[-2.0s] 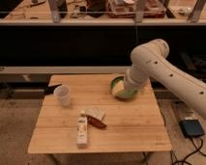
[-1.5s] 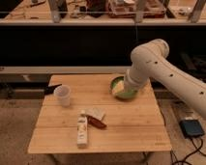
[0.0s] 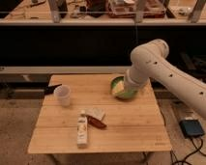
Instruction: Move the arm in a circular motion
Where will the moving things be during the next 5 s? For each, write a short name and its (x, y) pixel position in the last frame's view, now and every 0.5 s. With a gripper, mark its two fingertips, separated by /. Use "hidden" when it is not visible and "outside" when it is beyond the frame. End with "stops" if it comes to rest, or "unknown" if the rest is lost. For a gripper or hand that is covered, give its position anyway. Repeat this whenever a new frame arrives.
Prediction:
robot's right gripper: (139, 94)/(115, 96) (124, 102)/(99, 110) (101, 101)/(77, 110) (94, 89)/(72, 96) (119, 83)/(99, 85) (146, 96)/(125, 94) (155, 116)/(129, 114) (122, 116)/(96, 121) (89, 101)/(65, 110) (99, 80)/(78, 84) (131, 84)/(111, 84)

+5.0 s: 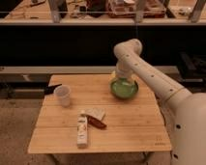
robot's right gripper: (131, 84)/(111, 84) (150, 96)/(128, 94) (134, 112)/(110, 115) (97, 112)/(73, 123) (84, 89)/(62, 98) (112, 80)/(93, 84) (143, 90)/(123, 90) (145, 104)/(123, 107) (107, 118)/(84, 130) (76, 111)/(52, 126) (96, 84)/(77, 92)

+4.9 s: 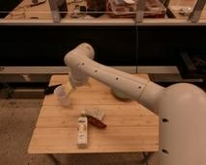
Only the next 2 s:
robot's right gripper: (88, 87)/(68, 96) (124, 84)/(105, 87) (149, 100)/(127, 96) (142, 111)/(118, 109) (101, 116)/(75, 123)

